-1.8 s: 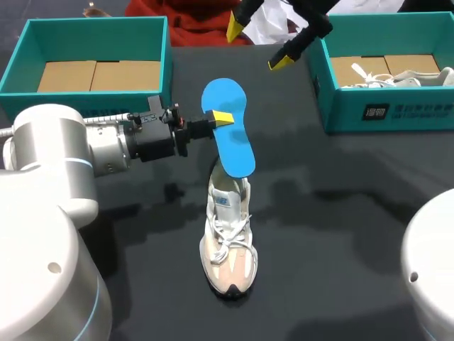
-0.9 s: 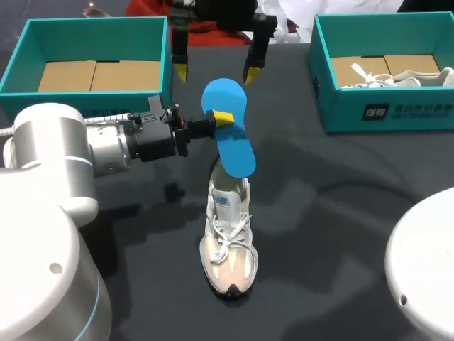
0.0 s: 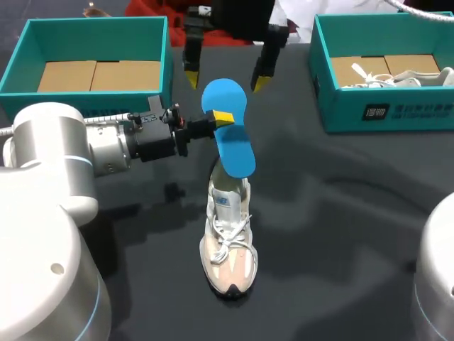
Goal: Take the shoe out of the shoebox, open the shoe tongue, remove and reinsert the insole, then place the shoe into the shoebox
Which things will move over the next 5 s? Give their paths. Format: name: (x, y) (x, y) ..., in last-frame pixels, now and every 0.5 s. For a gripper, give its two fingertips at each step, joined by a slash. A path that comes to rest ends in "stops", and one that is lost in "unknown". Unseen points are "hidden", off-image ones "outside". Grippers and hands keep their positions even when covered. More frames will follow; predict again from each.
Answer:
black and blue insole: (228, 126) (228, 126) (228, 126) (228, 126) (222, 112) (216, 98) (209, 85) (210, 83) (212, 85) (216, 98) (217, 108)
robot's left gripper: (232, 120)/(232, 119) (232, 120)/(232, 119) (232, 120)/(232, 119) (232, 120)/(232, 119) (232, 118)/(232, 116) (223, 104)/(223, 103) (216, 100)/(216, 100) (221, 104)/(221, 105) (217, 104)/(217, 107) (213, 105)/(213, 108) (213, 103)/(213, 106)
robot's right gripper: (196, 87)/(249, 91) (229, 98)/(275, 111) (250, 103)/(282, 124) (263, 108)/(278, 138) (269, 108)/(269, 142) stops

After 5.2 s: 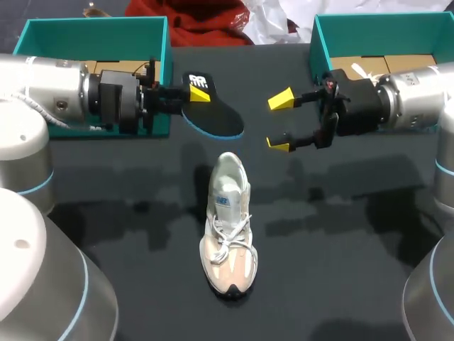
black and blue insole: (211, 109) (212, 107) (218, 111) (228, 112) (236, 113) (236, 114) (234, 114) (234, 117) (240, 117) (245, 119) (249, 118)
robot's left gripper: (208, 101)/(208, 103) (211, 96)/(210, 98) (216, 98)/(216, 100) (227, 100)/(227, 101) (235, 101)/(235, 103) (233, 102)/(233, 104) (232, 103)/(232, 105) (232, 104)/(232, 106) (211, 99)/(205, 127) (212, 104)/(199, 142) (195, 112)/(186, 156)
robot's right gripper: (269, 108)/(267, 141) (265, 109)/(263, 141) (250, 107)/(249, 140) (240, 110)/(240, 140) (231, 119)/(232, 135) (231, 117)/(231, 128) (228, 119)/(229, 126) (228, 123)/(228, 124) (235, 124)/(235, 125) (240, 125)/(240, 126) (244, 123)/(244, 124)

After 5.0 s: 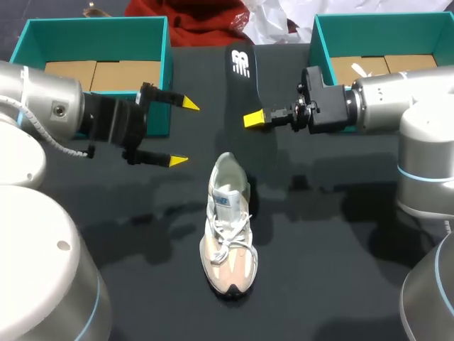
black and blue insole: (249, 118) (248, 114) (243, 114) (237, 115) (230, 117) (227, 119) (228, 118) (229, 116) (228, 119) (228, 123) (228, 129)
robot's left gripper: (195, 112)/(186, 156) (187, 121)/(184, 162) (184, 130)/(183, 167) (196, 149)/(192, 183) (199, 160)/(194, 193) (199, 169)/(195, 202) (203, 170)/(198, 203) stops
robot's right gripper: (244, 123)/(244, 124) (243, 125)/(243, 125) (240, 123)/(240, 124) (230, 129)/(231, 129) (225, 130)/(225, 130) (222, 134)/(222, 134) (222, 133)/(222, 133) (226, 132)/(226, 131) (226, 135)/(226, 134) (221, 138)/(221, 137) (224, 144)/(224, 143)

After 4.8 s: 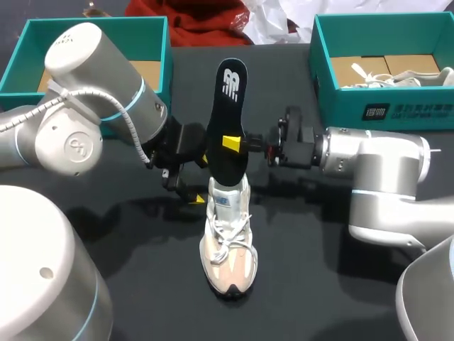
black and blue insole: (228, 126) (228, 133) (228, 141) (228, 154) (228, 161) (227, 162) (227, 161) (227, 161) (229, 169) (231, 184) (230, 185)
robot's right gripper: (223, 141)/(223, 140) (224, 151)/(225, 150) (223, 159)/(224, 158) (223, 176)/(224, 175) (223, 186)/(224, 185) (219, 187)/(220, 184) (217, 182)/(218, 179) (214, 167)/(215, 164) (216, 165)/(216, 164) (219, 182)/(219, 182) (217, 180)/(218, 176)

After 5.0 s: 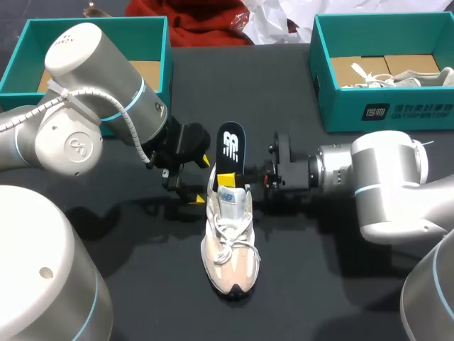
black and blue insole: (230, 185) (230, 187) (230, 205) (229, 206) (229, 209) (230, 218) (230, 221) (230, 223) stops
robot's right gripper: (217, 180)/(218, 176) (219, 165)/(219, 165) (219, 184)/(220, 183) (216, 176)/(218, 172) (215, 171)/(215, 171) (217, 185)/(217, 184) (216, 169)/(218, 166) (216, 184)/(216, 183) (214, 177)/(217, 172) (221, 179)/(221, 178) (217, 179)/(220, 176)

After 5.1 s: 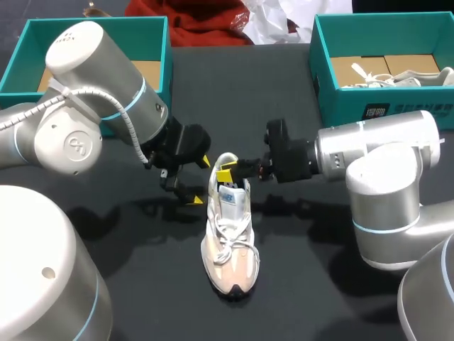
robot's left gripper: (205, 170)/(199, 203) (196, 167)/(187, 199) (177, 156)/(162, 187) (153, 140)/(133, 169) (153, 135)/(132, 164) (125, 113)/(96, 139) (123, 110)/(95, 135) stops
robot's right gripper: (217, 177)/(221, 172) (231, 168)/(237, 163) (257, 162)/(263, 159) (278, 153)/(279, 153) (281, 151)/(282, 150) (265, 159)/(265, 159) (250, 162)/(250, 161) (233, 172)/(234, 171) (236, 181)/(236, 181) (239, 185)/(239, 185) (235, 185)/(236, 185)

